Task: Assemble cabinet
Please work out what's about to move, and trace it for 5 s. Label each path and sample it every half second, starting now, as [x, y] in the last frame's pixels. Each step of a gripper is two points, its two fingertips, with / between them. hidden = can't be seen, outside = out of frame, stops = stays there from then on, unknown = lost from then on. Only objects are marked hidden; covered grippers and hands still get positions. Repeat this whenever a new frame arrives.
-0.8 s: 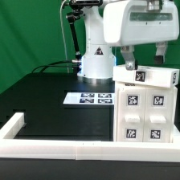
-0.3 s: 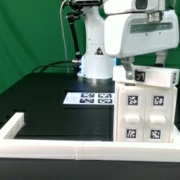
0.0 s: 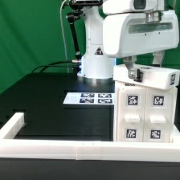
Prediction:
gripper: [135, 78]/[155, 73] [133, 77]/[158, 74] [132, 77]/[160, 75] [136, 75]/[160, 75] [139, 75]/[158, 76] [148, 75]/[155, 76] [152, 74]/[146, 77] [157, 67]/[148, 70] [154, 64]/[158, 66] [145, 62]/[167, 61] [135, 62]/[175, 57]

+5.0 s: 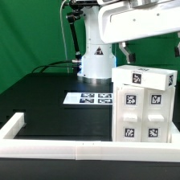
gripper: [135, 62]/[175, 57] [130, 65]/[171, 58] [134, 70]/[164, 63] [131, 77]/[157, 70] [132, 76]/[152, 71] [131, 75]/[158, 72] [131, 75]/[159, 73] [133, 74]/[155, 73] [138, 74]/[153, 74] [143, 74]/[147, 75] [148, 73]/[139, 76]

